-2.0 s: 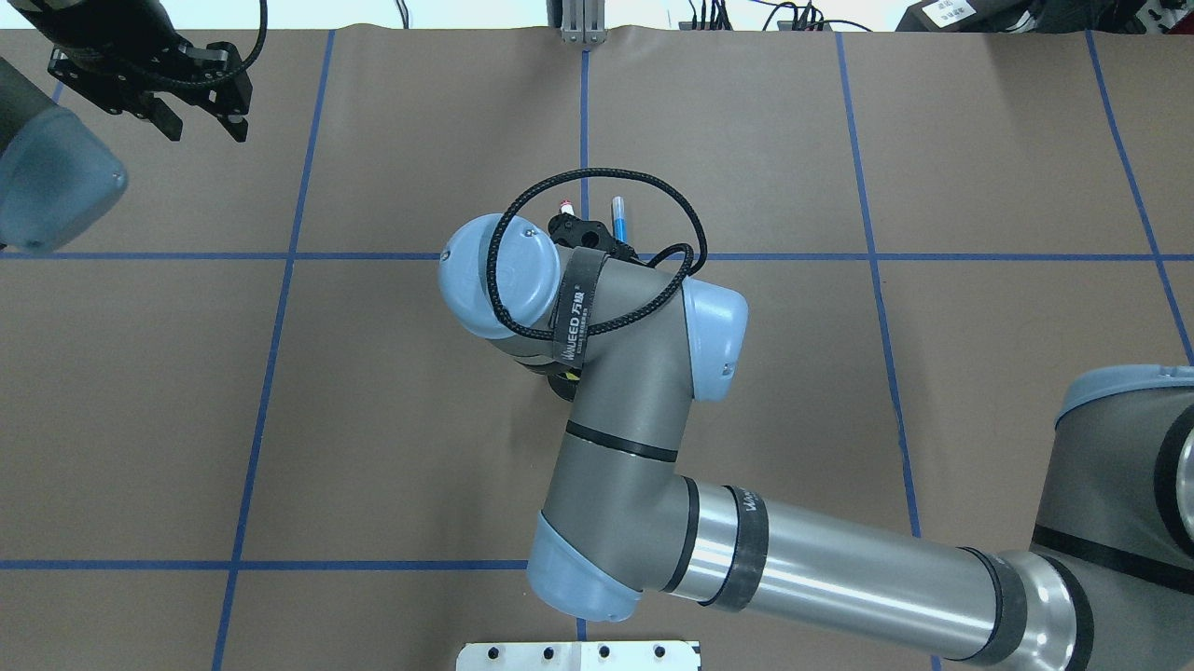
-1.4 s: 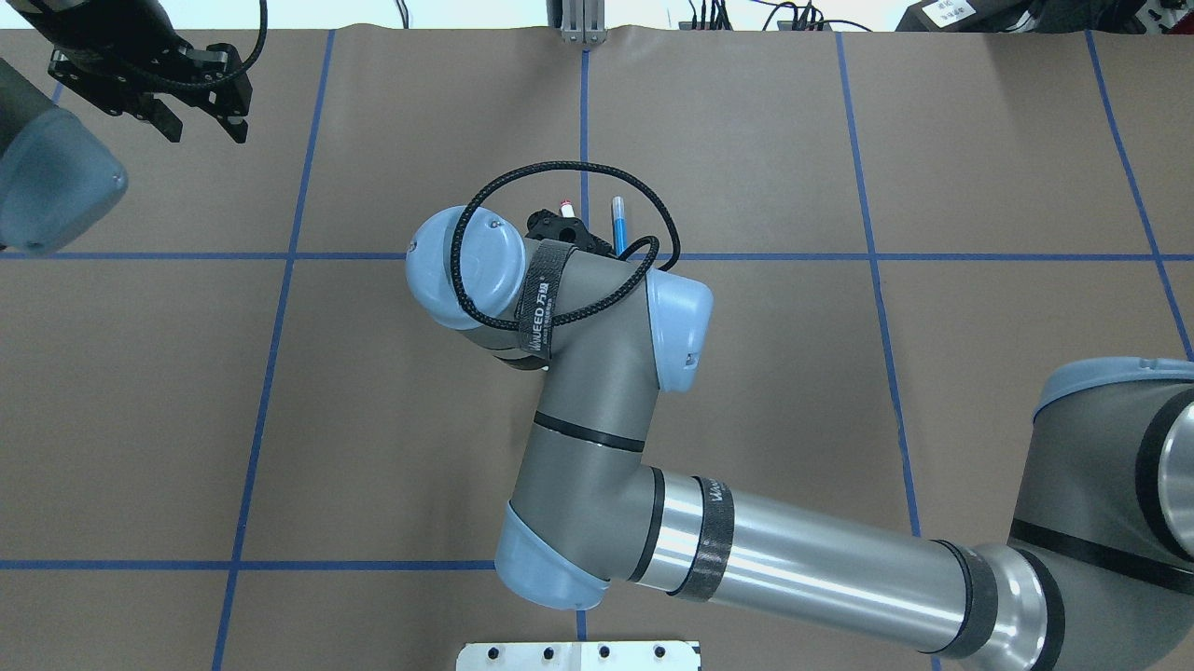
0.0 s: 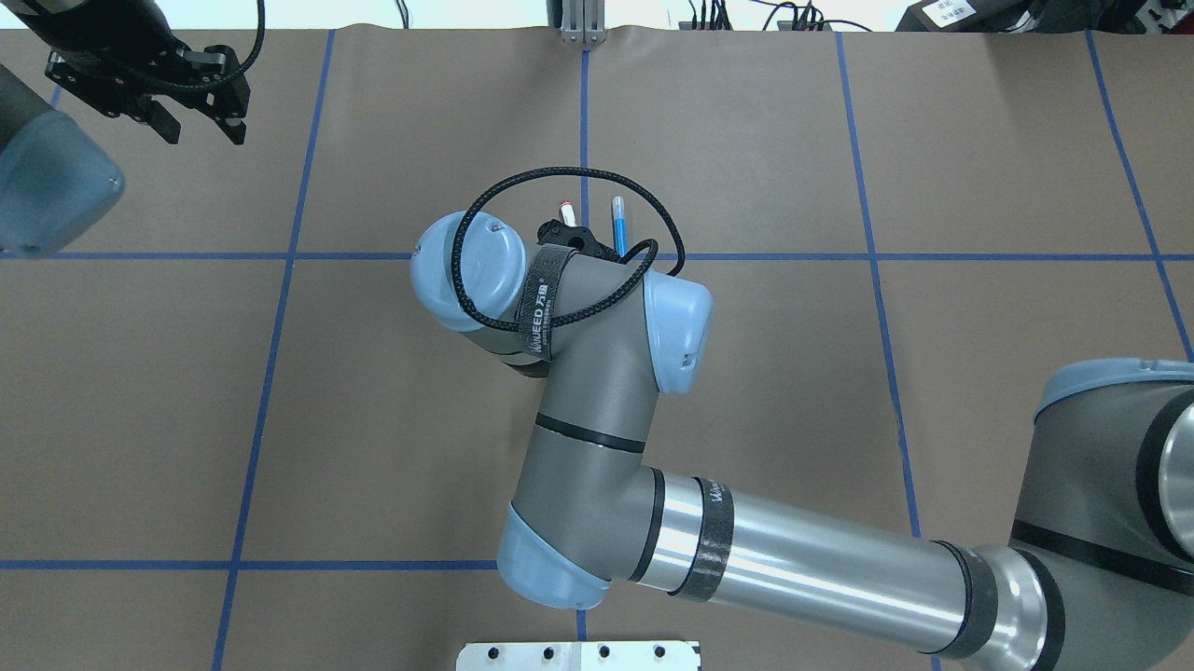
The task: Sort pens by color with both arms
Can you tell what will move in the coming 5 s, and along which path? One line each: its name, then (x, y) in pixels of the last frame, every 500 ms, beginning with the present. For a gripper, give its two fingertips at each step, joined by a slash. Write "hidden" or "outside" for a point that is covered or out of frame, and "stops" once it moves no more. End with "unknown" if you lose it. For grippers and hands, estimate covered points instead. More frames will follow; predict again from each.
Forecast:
robot's left gripper: (179, 136)/(240, 137) (179, 137)/(241, 138) (180, 137)/(241, 139) (180, 138)/(242, 139) (181, 138)/(242, 140) (182, 140)/(243, 142) (189, 145)/(250, 147) (201, 155)/(261, 157) (206, 165)/(265, 167) (195, 175)/(255, 177) (193, 177)/(253, 179)
robot's right gripper: (546, 353)/(590, 379) (550, 357)/(586, 379) (547, 366)/(583, 386) (550, 371)/(577, 386) (555, 375)/(567, 382) (561, 377)/(574, 384) (569, 361)/(584, 368) (548, 294)/(564, 301) (498, 217)/(514, 221) (503, 175)/(518, 179) (506, 186)/(520, 189)

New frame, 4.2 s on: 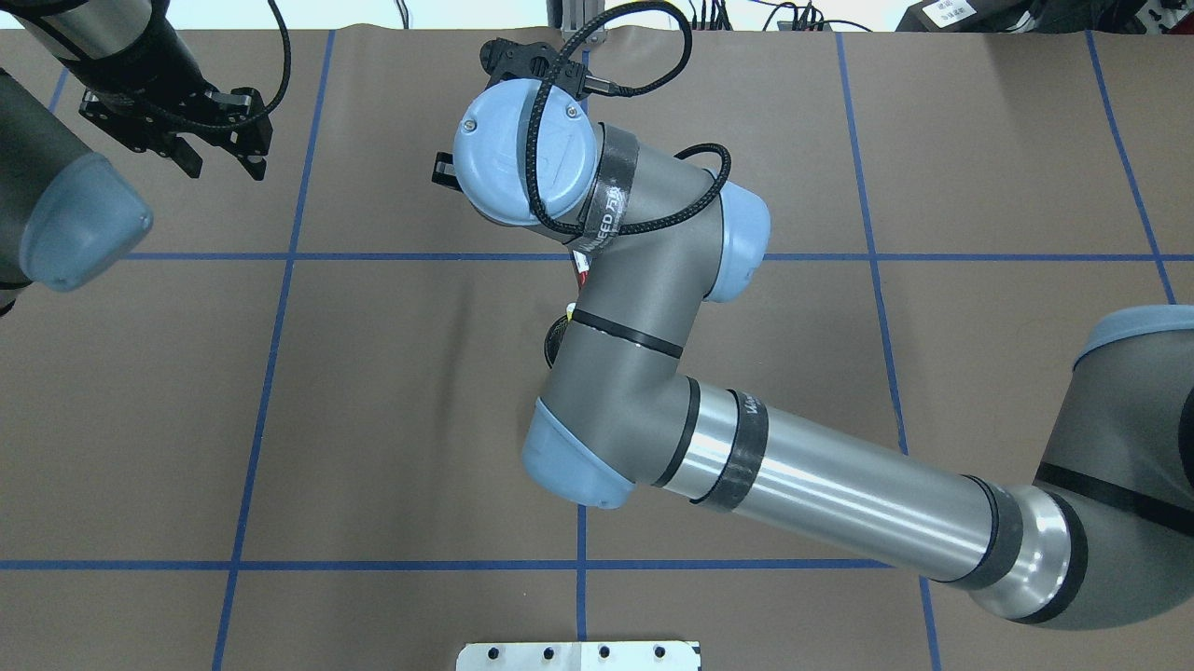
green marker: hidden hidden hidden (520, 231) (506, 240) (491, 250) (475, 261) hidden hidden hidden hidden
robot's left gripper: (200, 170)/(260, 173) (193, 176)/(253, 179) (193, 177)/(253, 179) (193, 177)/(252, 180) (222, 174)/(281, 174) (369, 192)/(422, 183) (488, 214)/(537, 199) (537, 242)/(584, 226) (551, 271)/(596, 255) (549, 283)/(594, 268) (552, 295)/(592, 282)
robot's right gripper: (498, 190)/(514, 194) (500, 173)/(514, 176) (512, 206)/(526, 208) (518, 226)/(535, 226) (517, 211)/(595, 206) (635, 237)/(714, 222) (701, 259)/(776, 238) (719, 265)/(795, 243) stops

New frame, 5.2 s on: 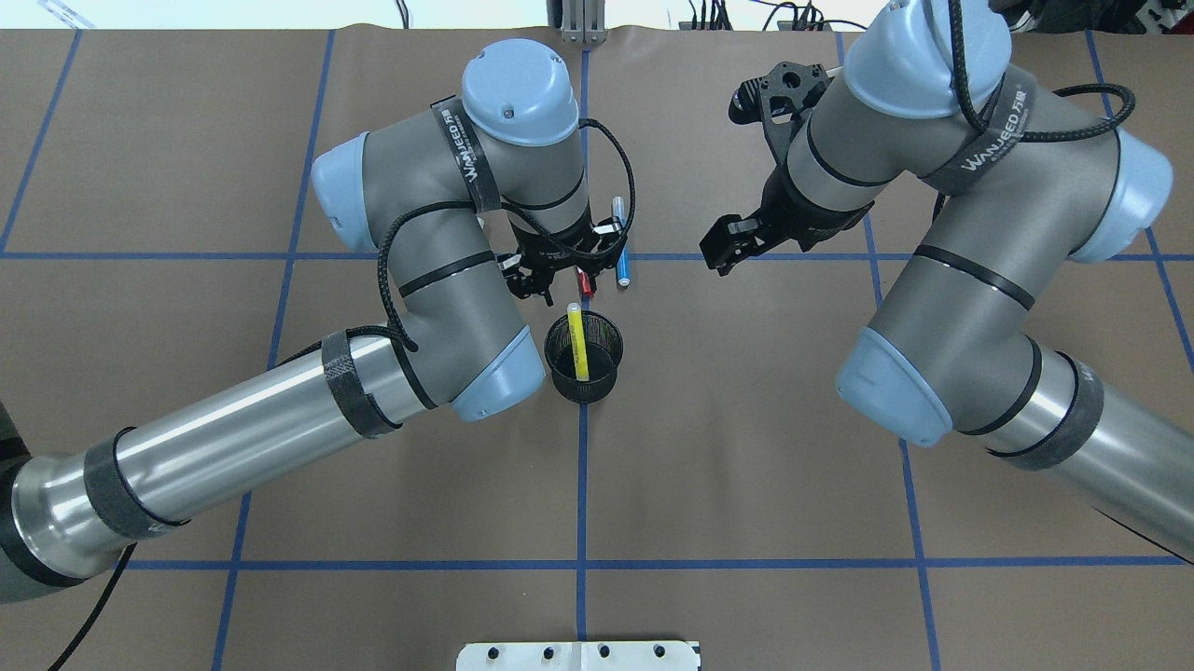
yellow marker: (578, 343) (578, 343) (578, 343) (579, 343) (581, 346) (547, 340) (477, 230) (422, 172) (391, 148) (398, 178) (406, 208)
black mesh pen cup: (582, 356) (582, 356) (582, 356) (583, 357) (585, 363) (580, 391) stops
robot's left gripper: (549, 301)/(588, 288) (550, 307)/(589, 294) (557, 310)/(588, 300) (563, 309)/(583, 303) (567, 310)/(581, 306) (540, 310)/(555, 307) (454, 171)/(470, 168) (390, 87)/(405, 86) (373, 94)/(387, 93) (387, 129)/(401, 129) (397, 162)/(411, 162)

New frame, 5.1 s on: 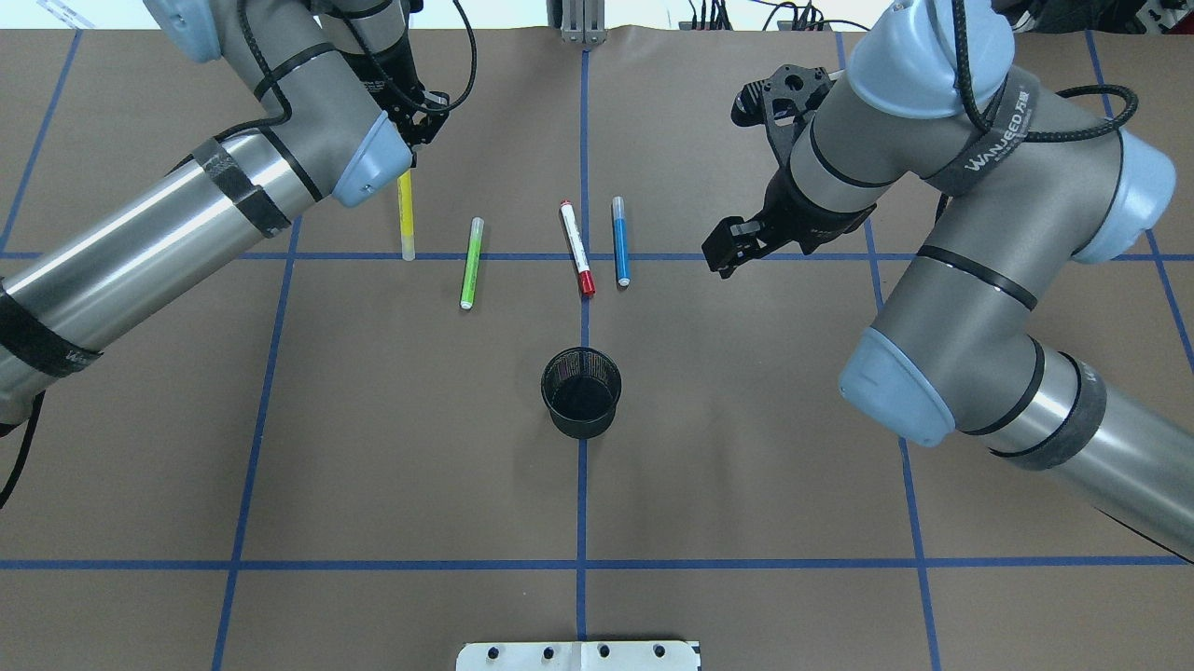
yellow marker: (407, 213) (422, 255) (429, 259) stops
robot's left gripper: (400, 166)/(413, 166) (418, 205)/(431, 206) (414, 207)/(440, 208) (395, 185)/(444, 186) (265, 124)/(345, 121) (82, 43)/(167, 52) outside/(1, 16) outside outside outside outside
robot's right gripper: (724, 270)/(798, 248) (724, 270)/(798, 249) (723, 270)/(798, 249) (725, 263)/(800, 243) (767, 199)/(846, 184) (880, 122)/(960, 107) (1019, 81)/(1090, 61) (1107, 86)/(1174, 64) (1154, 108)/outside (1185, 112)/outside (1192, 129)/outside

